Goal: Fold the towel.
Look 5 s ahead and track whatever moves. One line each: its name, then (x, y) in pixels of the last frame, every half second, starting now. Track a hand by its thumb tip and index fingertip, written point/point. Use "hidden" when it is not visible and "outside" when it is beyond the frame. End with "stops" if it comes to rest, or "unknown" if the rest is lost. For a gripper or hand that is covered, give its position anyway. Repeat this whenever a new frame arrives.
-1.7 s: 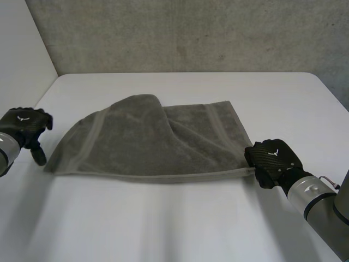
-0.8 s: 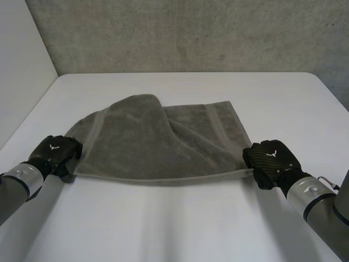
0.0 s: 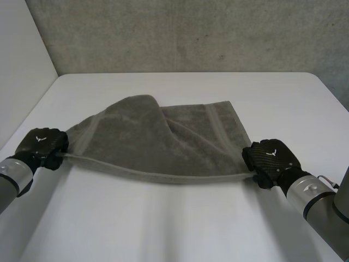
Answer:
gray towel: (156, 142) (163, 126) (169, 109) (173, 107) (176, 125) (179, 143) (184, 155) (184, 147) (184, 151) (190, 151) (200, 153)
left hand: (59, 162)/(65, 152) (42, 113)/(45, 100) (25, 65)/(24, 49) (23, 53)/(22, 37) (44, 96)/(46, 85) (63, 130)/(69, 123) (81, 129)/(88, 121) (95, 127)/(101, 110) (89, 141)/(97, 105) (86, 150)/(90, 113) (86, 149)/(87, 112)
right hand: (256, 178)/(251, 170) (287, 119)/(280, 109) (317, 60)/(309, 48) (332, 42)/(322, 30) (322, 85)/(313, 77) (312, 121)/(303, 116) (299, 126)/(291, 119) (284, 128)/(277, 111) (284, 156)/(268, 117) (294, 173)/(282, 151) (242, 147)/(229, 129)

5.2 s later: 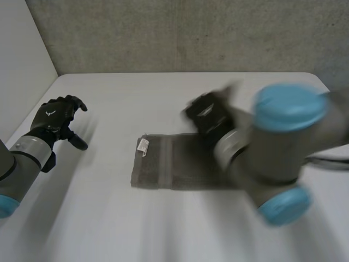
gray towel: (204, 153) (195, 155) (193, 156) (193, 156) (193, 155) (192, 157) (191, 158) (191, 158) (191, 158) (191, 159) (188, 162)
left hand: (85, 148)/(86, 110) (116, 153)/(123, 114) (151, 155)/(160, 129) (158, 162)/(168, 141) (153, 154)/(159, 141) (141, 162)/(147, 150) (131, 181)/(142, 157) (129, 178)/(140, 139) (130, 168)/(137, 127) (130, 170)/(137, 130) (128, 167)/(134, 127)
right hand: (202, 134)/(187, 112) (241, 177)/(223, 137) (254, 191)/(235, 146) (256, 190)/(238, 146) (256, 191)/(239, 146) (253, 192)/(233, 145) (251, 187)/(234, 153) (255, 188)/(244, 167) (254, 186)/(245, 168) (252, 182)/(245, 171) (218, 182)/(207, 165)

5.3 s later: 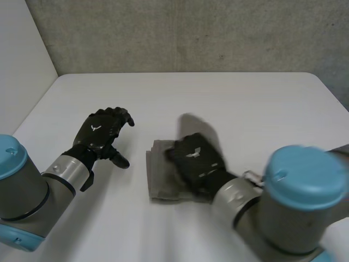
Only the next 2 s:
gray towel: (186, 165) (184, 168) (182, 170) stops
left hand: (127, 166)/(133, 125) (144, 171)/(150, 130) (161, 176)/(167, 135) (162, 180)/(168, 141) (134, 129)/(129, 88)
right hand: (184, 179)/(168, 157) (196, 184)/(181, 150) (209, 189)/(193, 144) (209, 188)/(193, 140) (245, 126)/(242, 67)

